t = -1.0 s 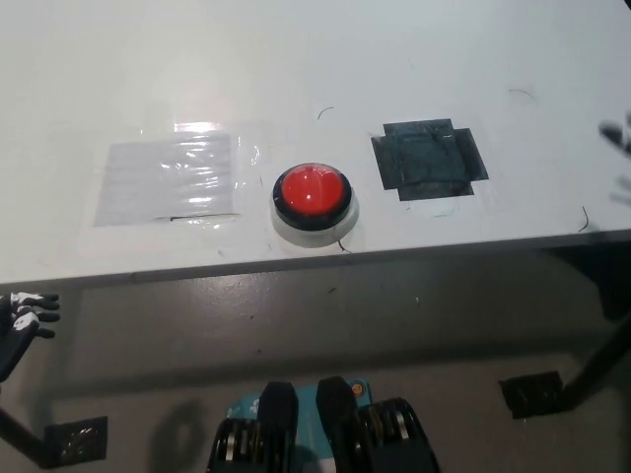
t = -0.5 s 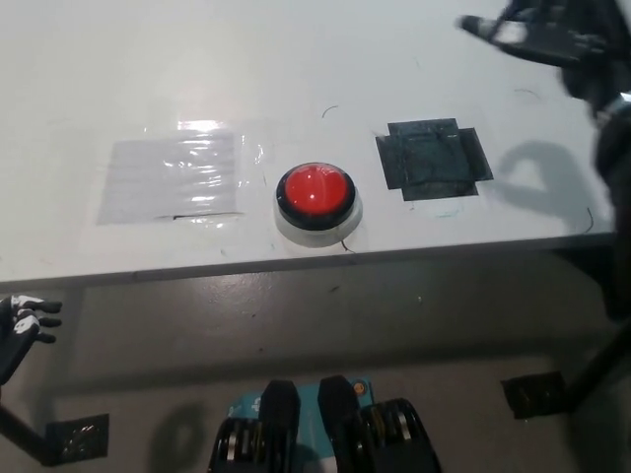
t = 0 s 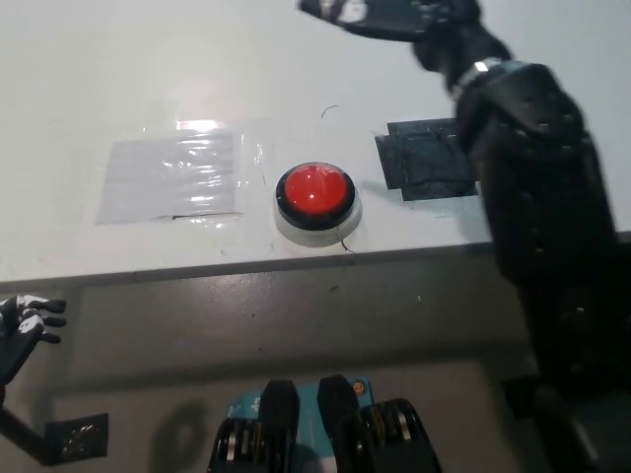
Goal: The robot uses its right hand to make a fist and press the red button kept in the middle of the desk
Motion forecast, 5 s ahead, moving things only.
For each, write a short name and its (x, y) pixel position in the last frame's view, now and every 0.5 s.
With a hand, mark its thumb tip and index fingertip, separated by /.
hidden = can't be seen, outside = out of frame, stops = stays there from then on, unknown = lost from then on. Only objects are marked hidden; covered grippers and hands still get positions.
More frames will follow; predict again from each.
left robot hand: (37, 313)/(66, 304) (45, 309)/(75, 302) (48, 298)/(80, 293) (49, 279)/(80, 272) (43, 266)/(75, 262) (45, 267)/(77, 260) (44, 268)/(75, 261) (43, 276)/(74, 272) (40, 279)/(72, 280) (36, 281)/(68, 281) (35, 281)/(66, 276)
right robot hand: (300, 4)/(333, 0) (194, 74)/(224, 34) (244, 149)/(272, 123) (263, 157)/(293, 133) (262, 168)/(289, 140) (268, 167)/(294, 141) (267, 154)/(292, 124) (276, 79)/(304, 44) (383, 50)/(415, 7) (524, 109)/(562, 69) (581, 183)/(619, 148)

